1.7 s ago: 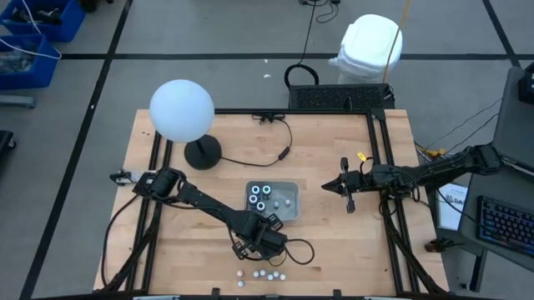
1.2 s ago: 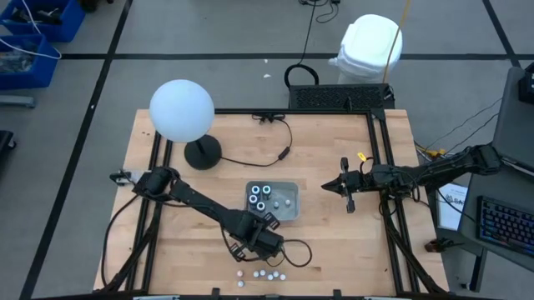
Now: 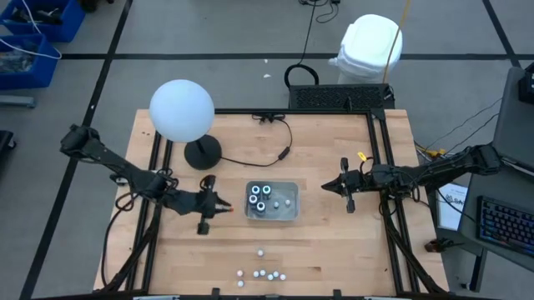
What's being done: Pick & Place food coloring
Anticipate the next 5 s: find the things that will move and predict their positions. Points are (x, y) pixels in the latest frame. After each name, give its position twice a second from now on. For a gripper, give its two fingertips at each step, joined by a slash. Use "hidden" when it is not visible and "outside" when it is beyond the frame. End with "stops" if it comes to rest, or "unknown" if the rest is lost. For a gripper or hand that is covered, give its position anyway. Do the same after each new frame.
small orange food coloring bottle: (229, 208) hidden hidden hidden hidden hidden hidden (282, 198) stops
robot's left gripper: (232, 207)/(232, 210) (259, 195)/(259, 199) (288, 192)/(288, 195) (288, 189)/(288, 192) (285, 194)/(285, 197) (285, 193)/(285, 197) (285, 189)/(285, 199) (265, 185)/(264, 196) (220, 194)/(220, 195) (210, 188)/(210, 188) (213, 186)/(213, 186)

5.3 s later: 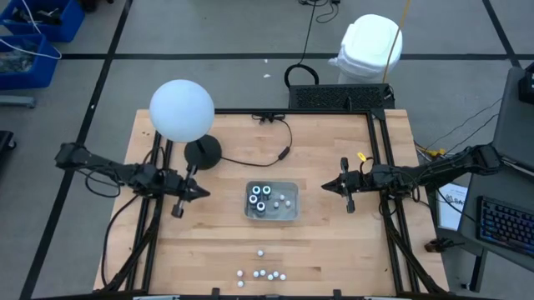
small green food coloring bottle: (260, 253) (260, 253) (260, 253) (260, 253) hidden hidden hidden hidden hidden (289, 219) (309, 197)
robot's right gripper: (321, 186)/(321, 186) (321, 186)/(321, 186) (319, 185)/(319, 185) (281, 201)/(281, 201) (248, 233)/(248, 232) (252, 256)/(247, 246) (261, 261)/(255, 252) (261, 258)/(257, 251) (260, 255)/(259, 253) (275, 230)/(274, 227) (312, 195)/(312, 192)

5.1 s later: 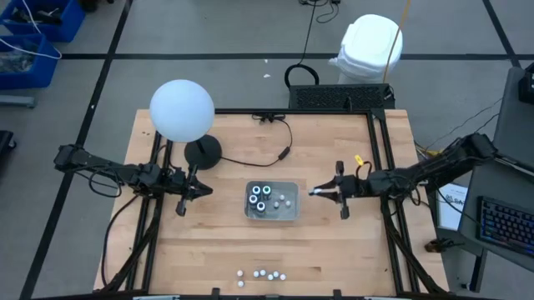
small green food coloring bottle: (315, 192) (303, 191) (286, 195) (279, 195) (273, 194) (272, 193) (275, 194) stops
robot's left gripper: (214, 191)/(213, 193) (214, 190)/(214, 192) (214, 190)/(214, 192) (214, 190)/(214, 192) (214, 190)/(214, 192) (214, 190)/(214, 192) (214, 190)/(214, 192) (214, 191)/(214, 193) (220, 211)/(220, 211) (238, 228)/(238, 228) (255, 231)/(255, 232)
robot's right gripper: (315, 192)/(314, 190) (313, 186)/(313, 183) (285, 195)/(285, 192) (277, 189)/(278, 187) (275, 193)/(275, 190) (274, 194)/(274, 190) (273, 193)/(274, 186) (288, 180)/(288, 179) (299, 167)/(299, 167) (299, 172)/(299, 172) (295, 176)/(295, 176)

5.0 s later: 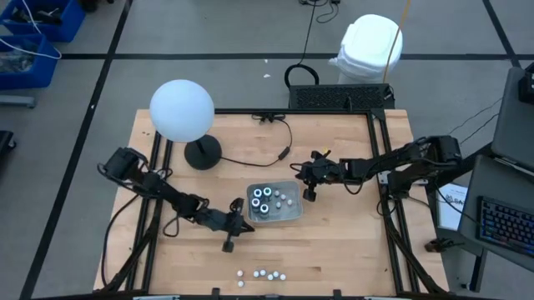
robot's left gripper: (255, 231)/(255, 232) (256, 225)/(256, 225) (255, 229)/(255, 229) (255, 232)/(255, 232) (257, 245)/(257, 246) (245, 260)/(245, 260) (241, 264)/(241, 265) (240, 276)/(239, 278) (241, 268)/(235, 281) (245, 265)/(238, 278) (246, 267)/(239, 279)
robot's right gripper: (295, 176)/(295, 176) (293, 185)/(293, 185) (294, 187)/(294, 187) (295, 187)/(295, 187) (304, 181)/(304, 181) (326, 199)/(326, 199) (332, 196)/(332, 196) stops

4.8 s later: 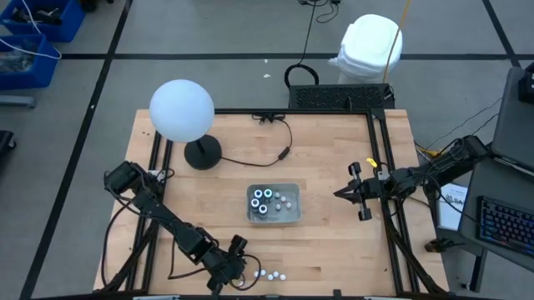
robot's left gripper: (247, 265)/(239, 278) (246, 271)/(238, 284) (247, 270)/(240, 281) (244, 274)/(242, 278) (236, 249)/(234, 253) (215, 218)/(213, 222) (233, 222)/(232, 227) (286, 209)/(285, 213) (296, 196)/(296, 200) (296, 187)/(295, 191) (294, 189)/(293, 193)

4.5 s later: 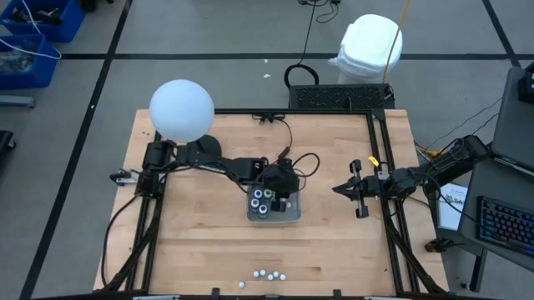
robot's left gripper: (296, 187)/(295, 191) (294, 189)/(293, 193) (295, 192)/(294, 196) (293, 192)/(293, 196) (294, 191)/(292, 197) (296, 189)/(295, 195) (255, 189)/(255, 190) (210, 190)/(210, 190) (213, 185)/(213, 185) (211, 180)/(210, 180) (212, 187)/(212, 187)

